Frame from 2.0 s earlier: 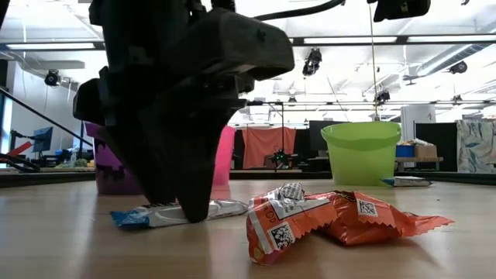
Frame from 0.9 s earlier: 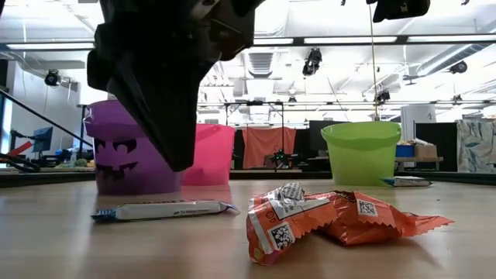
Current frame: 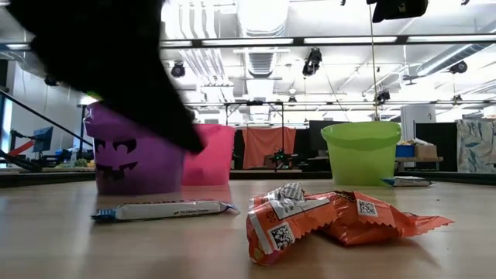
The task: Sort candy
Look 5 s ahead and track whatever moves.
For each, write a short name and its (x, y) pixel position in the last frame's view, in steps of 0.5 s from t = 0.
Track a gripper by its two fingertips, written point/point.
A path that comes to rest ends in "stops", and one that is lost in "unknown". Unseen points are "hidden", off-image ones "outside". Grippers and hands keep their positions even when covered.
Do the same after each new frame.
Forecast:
white and blue candy bar: (165, 210) (165, 210) (165, 210) (165, 210) (165, 210) (168, 209) (166, 175) (192, 78) (211, 52) (206, 91) (206, 110)
robot's left gripper: (196, 134)/(204, 139) (183, 111)/(185, 99) (166, 128)/(163, 117) (183, 169)/(186, 167) (179, 216)/(179, 225) (179, 221)/(179, 224) (182, 181)/(183, 180) (208, 79)/(211, 68) (224, 39)/(229, 32) (209, 97)/(213, 96) (211, 110)/(215, 109)
robot's right gripper: (372, 4)/(377, 20) (373, 4)/(377, 20) (372, 4)/(376, 20) (366, 8)/(370, 23) (366, 8)/(370, 23) (367, 8)/(370, 23) (367, 8)/(370, 23) (365, 8)/(369, 22) (365, 8)/(369, 22) (357, 15)/(361, 28) (349, 26)/(353, 36)

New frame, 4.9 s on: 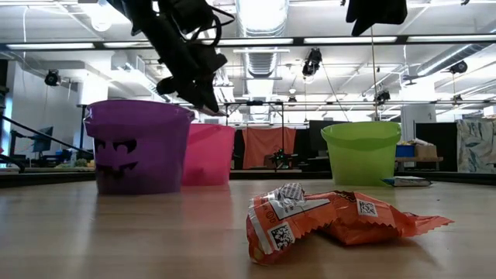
robot's left gripper: (211, 110)/(215, 109) (210, 111)/(215, 109) (206, 113)/(214, 110) (211, 83)/(219, 79) (211, 20)/(214, 8) outside outside outside outside outside outside
robot's right gripper: (350, 23)/(355, 34) (341, 39)/(347, 47) (337, 47)/(344, 54) (330, 49)/(338, 57) (344, 13)/(355, 27) outside outside outside outside outside outside

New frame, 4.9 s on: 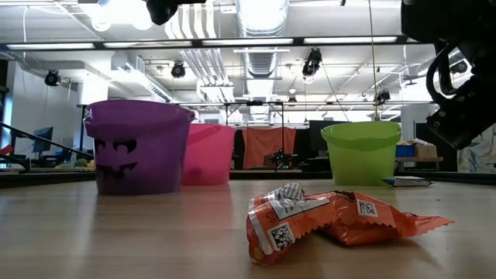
red-orange candy packet: hidden (346, 74) (262, 35) (188, 21) hidden hidden hidden hidden hidden hidden hidden
robot's right gripper: outside (486, 126)/(486, 127) outside (207, 2)/(207, 3) (172, 28)/(172, 29) (162, 60)/(163, 62) (153, 50)/(161, 62) (212, 32)/(221, 49) (342, 70)/(356, 79) (425, 127)/(429, 127) (431, 154)/(431, 154)

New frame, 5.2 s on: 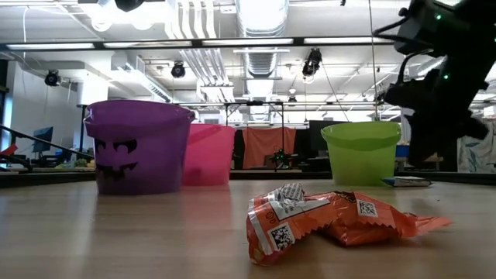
white and blue candy bar: (407, 181) (407, 181) (407, 181) (407, 183) (400, 185) (399, 186) (399, 186) (392, 173) (333, 103) (272, 28) (254, 11)
robot's left gripper: outside outside outside outside outside outside outside outside outside outside (235, 0)/outside
robot's right gripper: (415, 163)/(415, 163) (398, 162)/(398, 162) (405, 168)/(405, 168) (416, 179)/(416, 179) (394, 148)/(394, 148) (404, 150)/(401, 153) (405, 189)/(401, 188) (406, 191)/(405, 191) (329, 105)/(329, 106) (271, 34)/(272, 35) (254, 14)/(255, 15)

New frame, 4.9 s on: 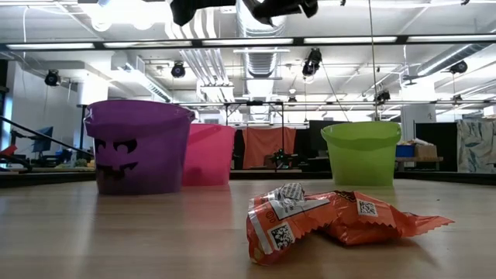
white and blue candy bar: (256, 8) (249, 23) (242, 38) (224, 67) (199, 108) hidden hidden hidden hidden hidden hidden
robot's left gripper: outside (241, 4)/outside (245, 1)/outside (222, 52)/(222, 51) (195, 98)/(195, 98) (197, 115)/(198, 114) (194, 113)/(200, 111) (219, 59)/(222, 55) (222, 2)/outside outside outside
robot's right gripper: (256, 17)/(256, 18) (254, 16)/(255, 17) (253, 16)/(256, 18) (266, 26)/(272, 31) (268, 30)/(274, 35) (270, 32)/(277, 38) (277, 38)/(283, 45) (328, 46)/(335, 63) (455, 42)/(461, 63) outside outside

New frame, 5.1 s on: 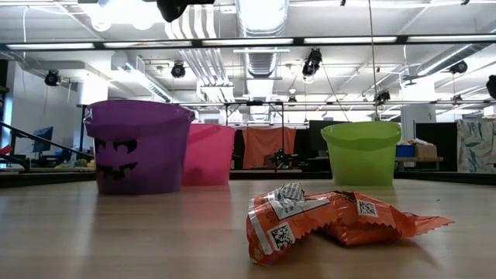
red-orange candy packet: hidden hidden (276, 53) (239, 36) (197, 30) (173, 55) (171, 74) hidden hidden hidden hidden
robot's right gripper: outside outside (360, 92)/(360, 92) (237, 19)/(237, 19) (204, 11)/(204, 11) (175, 32)/(175, 33) (168, 53)/(169, 54) (165, 57)/(174, 68) (221, 53)/(235, 76) (334, 73)/(366, 101) (340, 150)/(374, 172)

